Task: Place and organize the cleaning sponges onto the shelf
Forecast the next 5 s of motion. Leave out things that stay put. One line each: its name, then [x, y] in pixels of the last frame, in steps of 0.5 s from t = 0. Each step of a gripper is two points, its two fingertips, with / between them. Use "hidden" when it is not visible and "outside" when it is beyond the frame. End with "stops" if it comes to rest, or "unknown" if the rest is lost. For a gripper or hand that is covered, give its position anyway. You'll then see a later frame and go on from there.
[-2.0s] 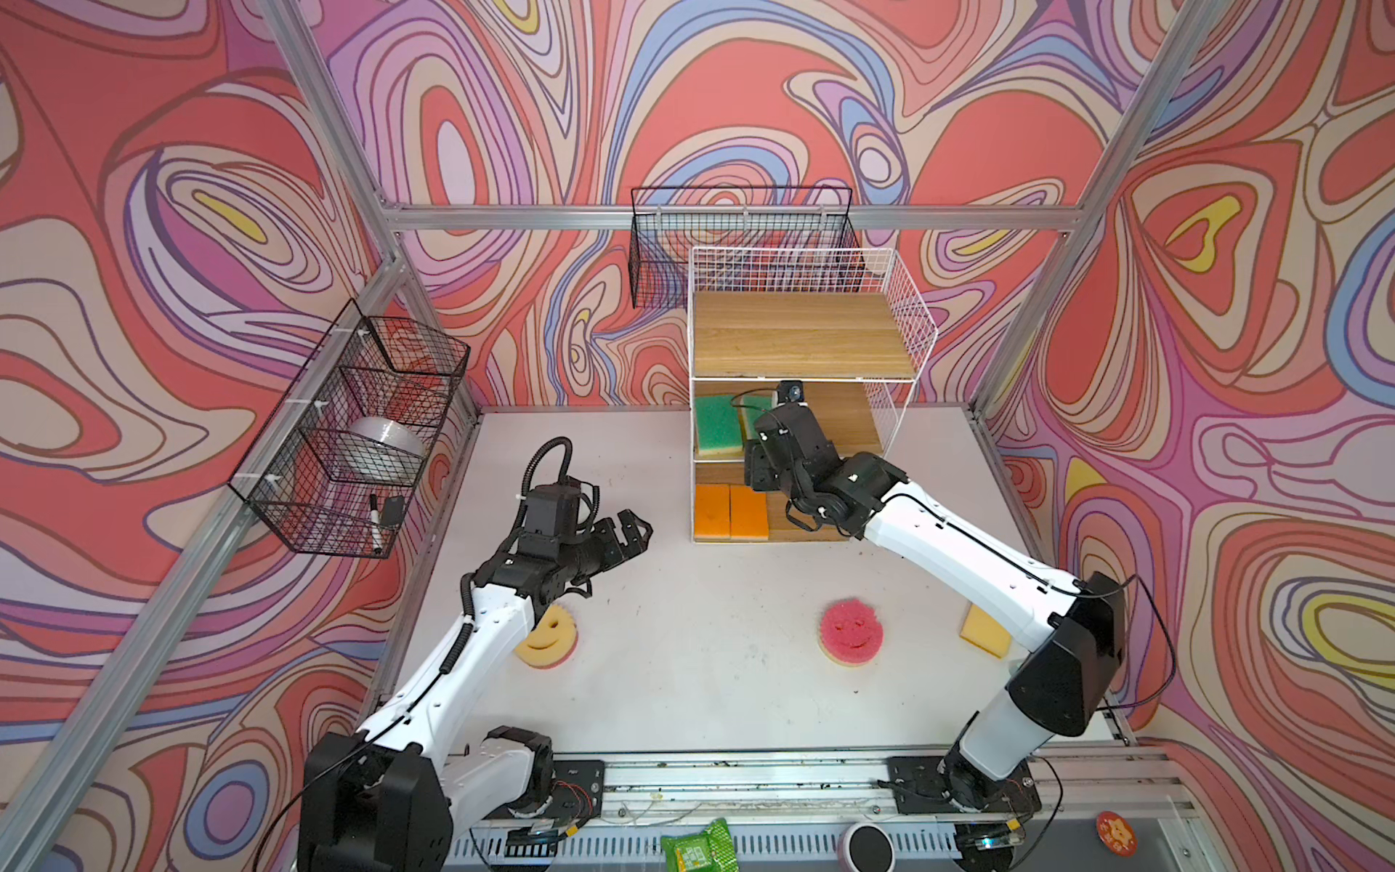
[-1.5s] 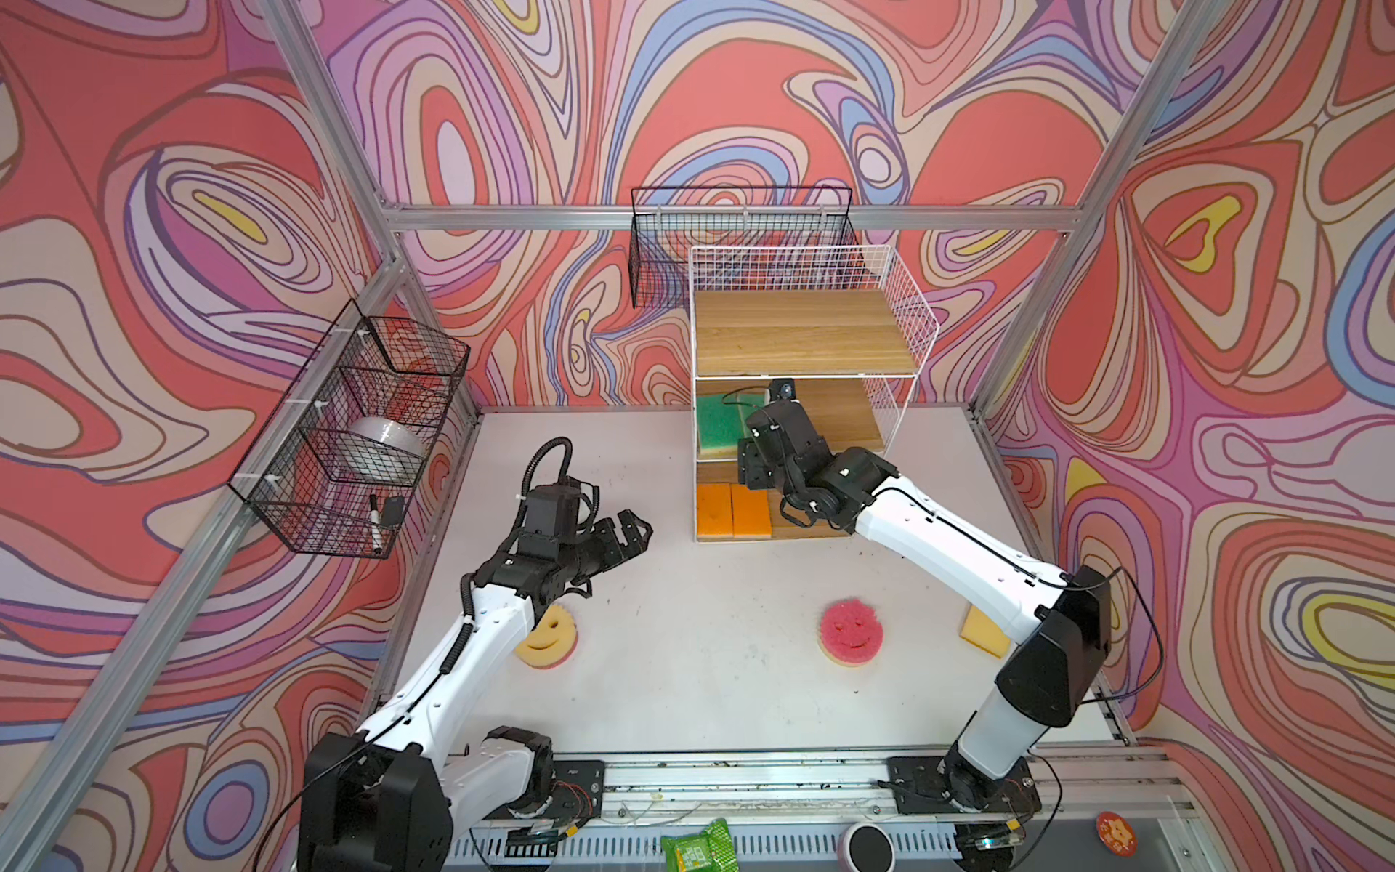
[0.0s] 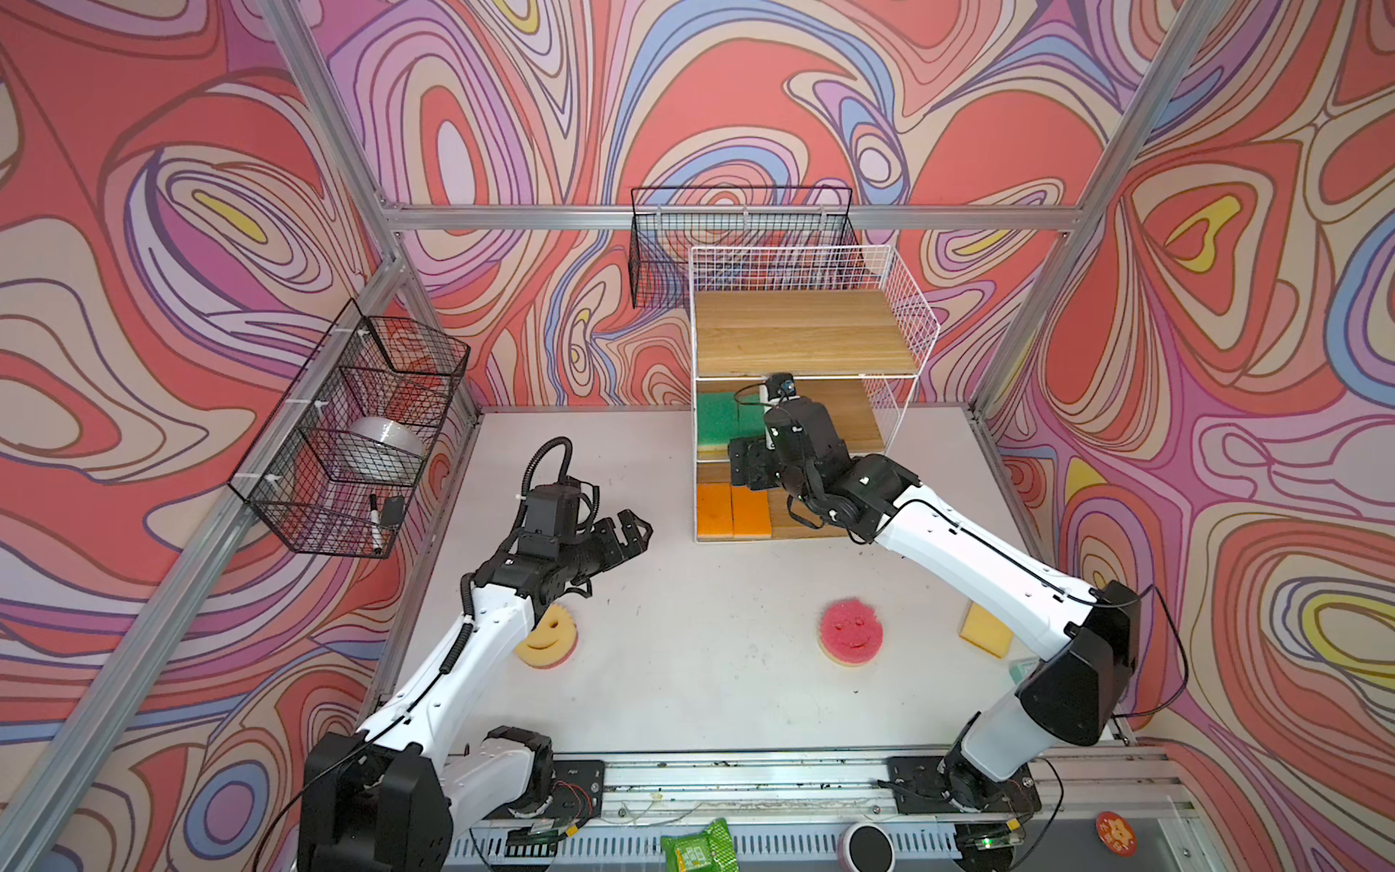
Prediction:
robot's left gripper: [608, 552]/[651, 529] [608, 552]/[651, 530] [608, 552]/[650, 529] [608, 552]/[650, 529] [608, 552]/[651, 529] [608, 552]/[651, 529] [611, 554]/[655, 533] [623, 573]/[673, 562] [668, 605]/[715, 609] [689, 611]/[741, 618] [696, 610]/[748, 619]
robot's right gripper: [731, 447]/[783, 440] [735, 452]/[785, 444] [772, 453]/[786, 452] [791, 448]/[791, 448] [786, 449]/[786, 449] [782, 446]/[784, 446] [771, 452]/[802, 452] [819, 512]/[856, 514] [862, 570]/[906, 580] [916, 567]/[969, 600] [979, 571]/[1024, 614]

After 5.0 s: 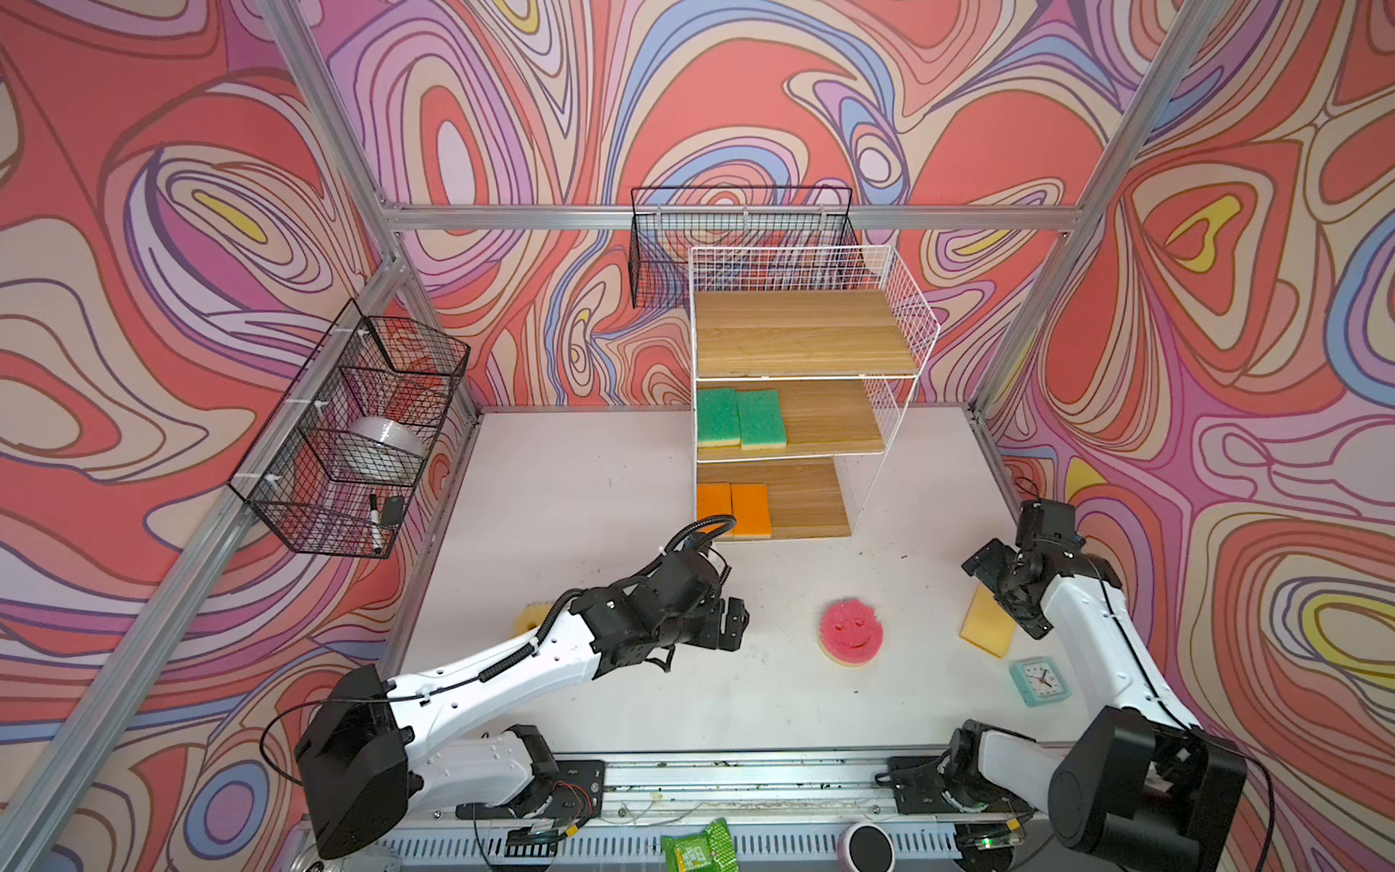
yellow and orange sponge: [987, 628] [987, 628] [987, 623] [979, 610] [972, 597] [970, 591] [966, 591] [954, 591] [936, 576] [898, 547] [850, 538]
robot's left gripper: [696, 610]/[748, 619] [699, 607]/[752, 618] [698, 604]/[751, 614] [696, 603]/[749, 612] [691, 602]/[743, 611] [681, 609]/[731, 615] [689, 604]/[737, 609] [691, 604]/[739, 609] [697, 599]/[740, 603] [703, 588]/[730, 595] [721, 577]/[751, 586]
robot's right gripper: [979, 571]/[1024, 614] [984, 582]/[1028, 624] [973, 584]/[1013, 625] [962, 578]/[999, 615] [954, 566]/[991, 599] [947, 563]/[988, 593] [939, 572]/[983, 596] [944, 577]/[971, 591] [929, 566]/[953, 583] [895, 532]/[916, 547] [824, 523]/[840, 533]

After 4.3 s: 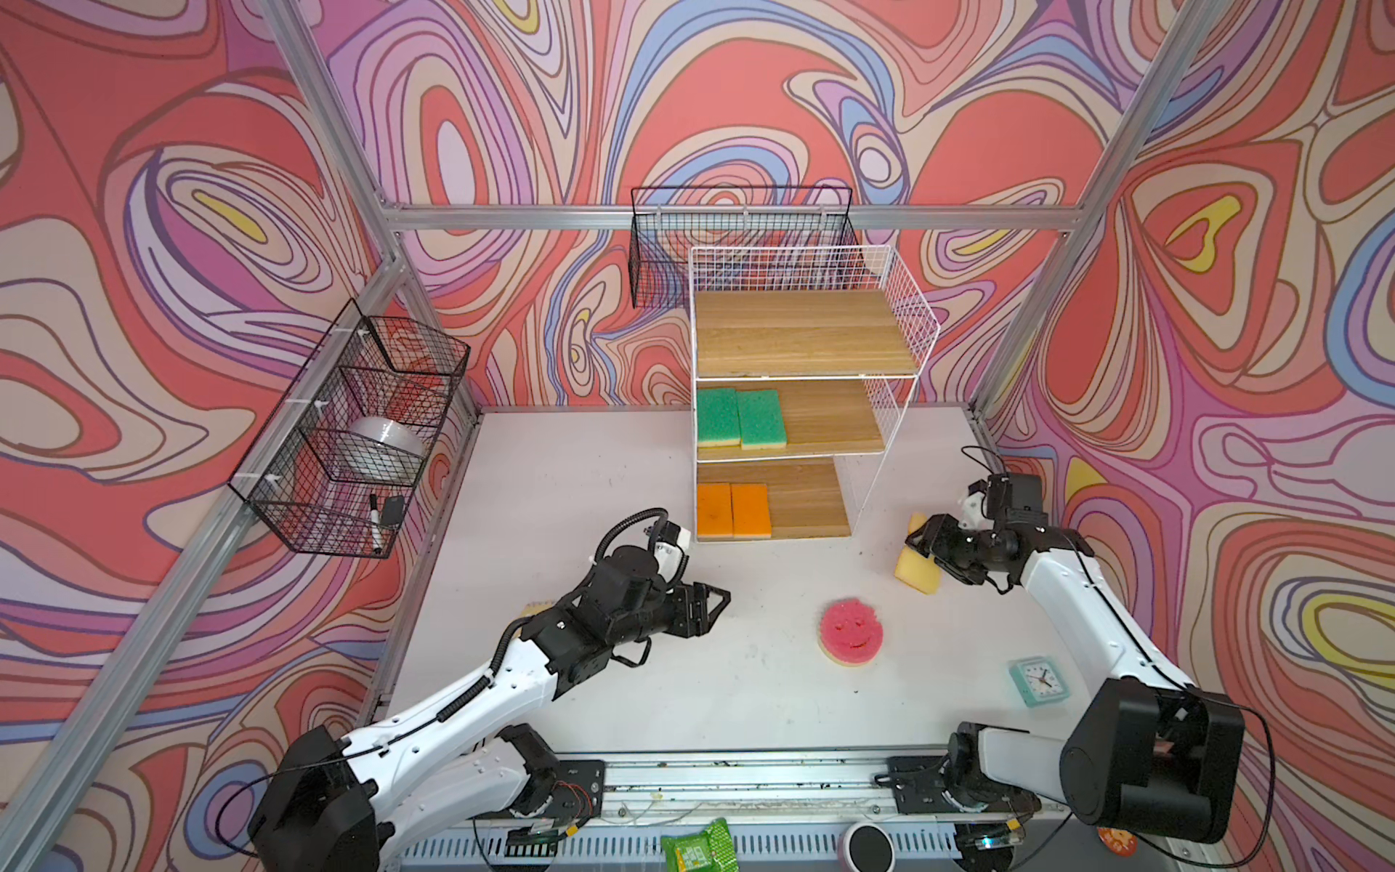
yellow and orange sponge: [922, 554] [861, 536] [834, 540] [806, 543] [799, 545] [791, 548] [730, 565] [732, 585] hidden hidden hidden
robot's left gripper: [700, 592]/[729, 597] [713, 581]/[738, 589] [753, 569]/[786, 581] [769, 564]/[797, 574] [791, 562]/[801, 565] [787, 565]/[789, 566] [721, 583]/[724, 584] [701, 605]/[704, 606] [715, 611]/[742, 631] [719, 608]/[748, 628] [708, 596]/[721, 605]
robot's right gripper: [908, 541]/[930, 556] [847, 526]/[866, 536] [801, 531]/[818, 539] [792, 535]/[810, 543] [784, 537]/[805, 546] [777, 537]/[810, 549] [782, 536]/[818, 547] [793, 539]/[832, 549] [822, 535]/[864, 549] [819, 546]/[851, 559] [803, 567]/[827, 579]

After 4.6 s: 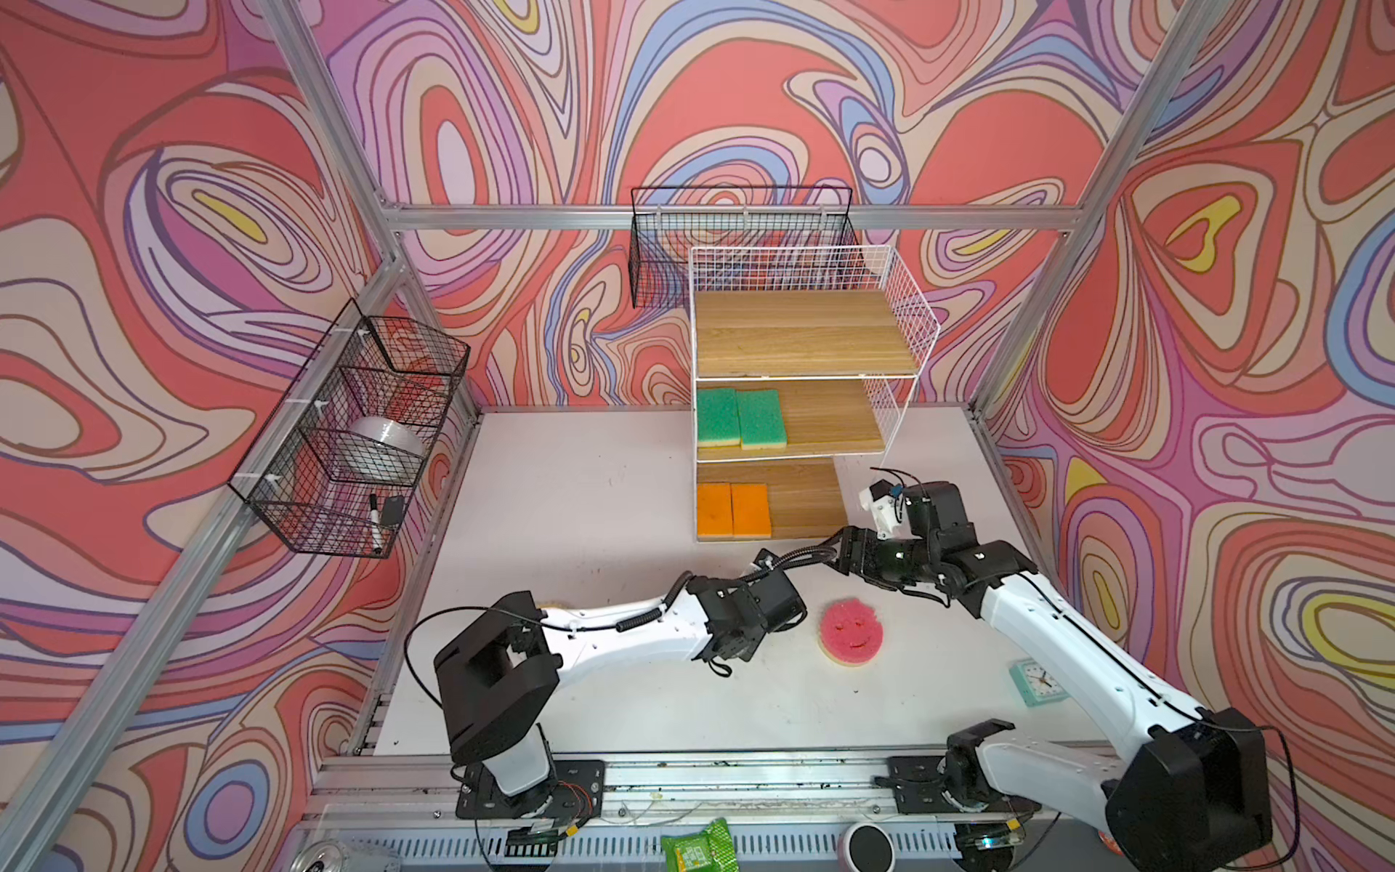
yellow and orange sponge: hidden hidden hidden [745, 619] [741, 633] [739, 639] [739, 639] [737, 639] [728, 635] [729, 626] [704, 606]
robot's left gripper: [716, 605]/[745, 624] [705, 595]/[723, 608] [705, 581]/[733, 596] [721, 593]/[748, 607] [720, 595]/[749, 608] [687, 612]/[718, 617] [693, 628]/[722, 630] [700, 630]/[727, 631] [698, 625]/[723, 624] [703, 607]/[715, 606] [714, 576]/[726, 575]
robot's right gripper: [814, 553]/[843, 565] [794, 573]/[817, 585] [768, 591]/[776, 595] [744, 588]/[750, 592] [739, 587]/[754, 596] [757, 582]/[787, 589] [754, 618]/[787, 626] [744, 627]/[775, 635] [742, 628]/[761, 635] [740, 622]/[760, 629] [720, 599]/[742, 608]

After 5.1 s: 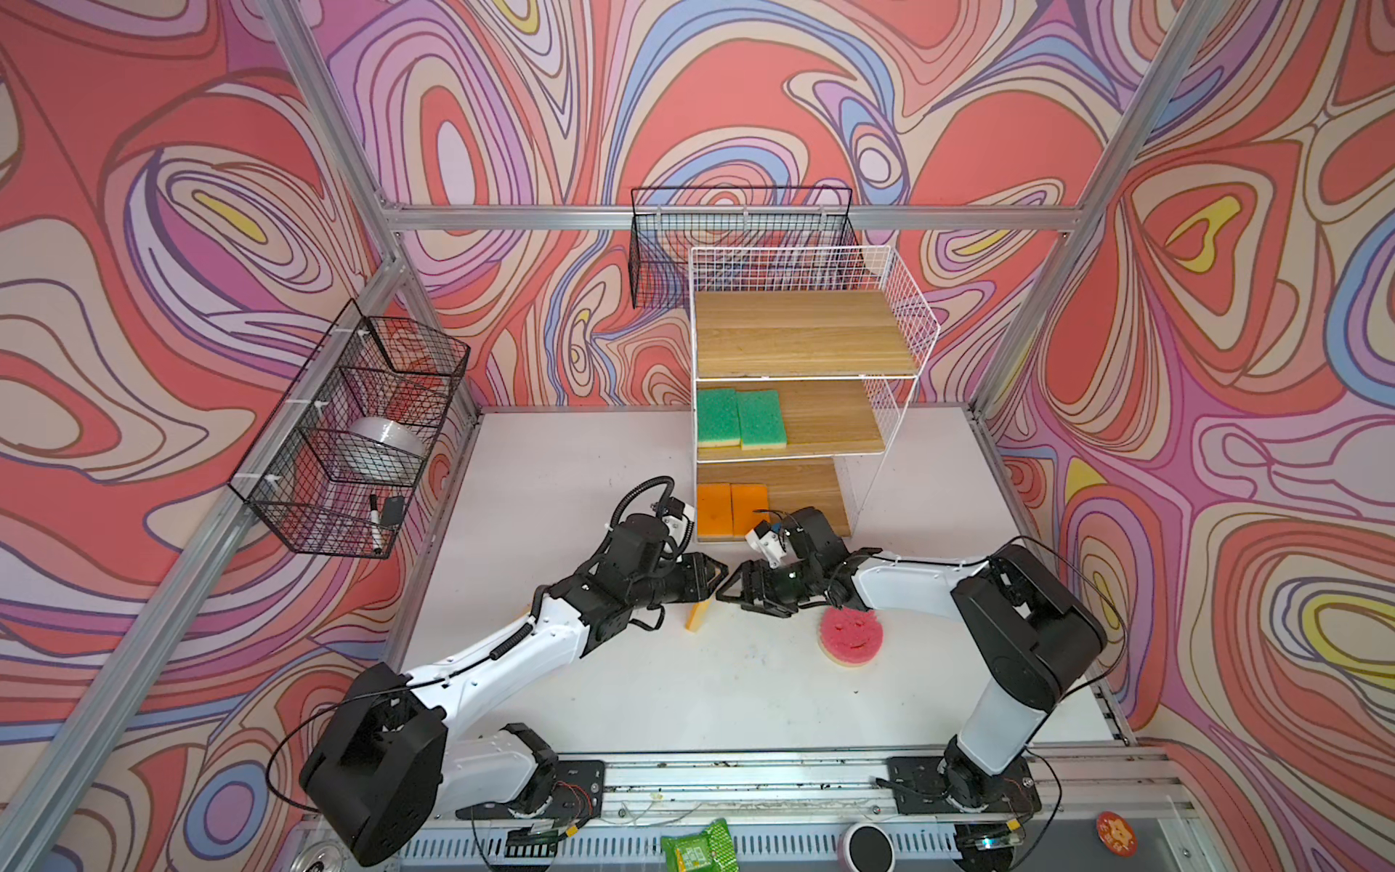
yellow and orange sponge: [697, 602] [696, 602] [695, 602] [695, 600] [715, 607] [732, 615] [740, 618] [741, 619] [747, 618] stops
robot's left gripper: [716, 571]/[728, 570] [721, 575]/[733, 574] [737, 578]/[748, 577] [709, 555]/[723, 556] [675, 597]/[689, 595] [693, 600]/[709, 600] [687, 631]/[693, 631] [701, 657]/[702, 657] [720, 635]/[721, 635] [727, 608]/[730, 608] [680, 593]/[724, 595]
robot's right gripper: [717, 596]/[739, 605] [722, 590]/[747, 597] [746, 597]/[776, 603] [754, 601]/[789, 606] [757, 600]/[793, 604] [770, 593]/[812, 593] [777, 585]/[791, 583] [776, 587]/[776, 587] [773, 596]/[773, 596] [779, 610]/[781, 610] [753, 616]/[794, 606]

